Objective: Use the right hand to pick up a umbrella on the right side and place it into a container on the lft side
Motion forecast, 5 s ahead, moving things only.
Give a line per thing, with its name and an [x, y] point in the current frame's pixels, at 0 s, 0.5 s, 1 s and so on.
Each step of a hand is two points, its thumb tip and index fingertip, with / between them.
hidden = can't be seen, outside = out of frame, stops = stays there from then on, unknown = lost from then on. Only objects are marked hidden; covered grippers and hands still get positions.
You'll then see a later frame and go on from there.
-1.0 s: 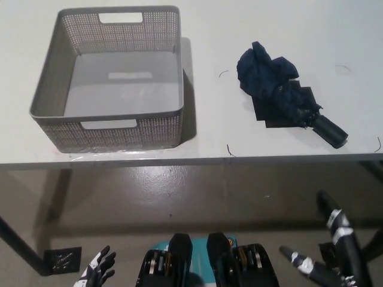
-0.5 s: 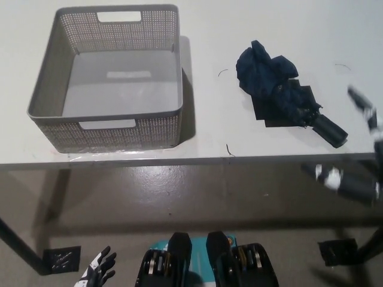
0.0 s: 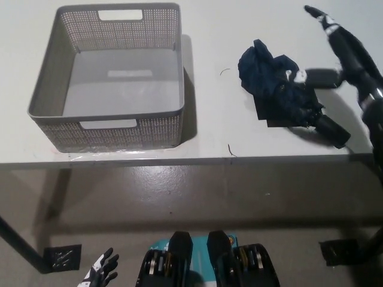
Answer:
navy folded umbrella: [286, 94] [286, 94] [286, 94] [290, 97] [297, 95] [280, 55] [161, 15] [83, 37] [80, 68] [106, 99] [109, 98]
left robot hand: [116, 274]/[112, 249] [118, 275]/[114, 250] [118, 272]/[115, 247] [121, 270]/[117, 246] [121, 270]/[117, 246] [120, 271]/[118, 246] [124, 279]/[120, 254] [130, 285]/[127, 261] [134, 286]/[131, 263] [139, 286]/[136, 263] [140, 286]/[138, 263]
right robot hand: [279, 75]/[305, 7] [273, 83]/[296, 35] [255, 106]/[282, 67] [263, 115]/[283, 81] [279, 108]/[296, 79] [260, 63]/[280, 33] [131, 21]/[156, 6] [65, 49]/[82, 23] [67, 75]/[81, 33] [66, 64]/[89, 8] [89, 59]/[118, 11]

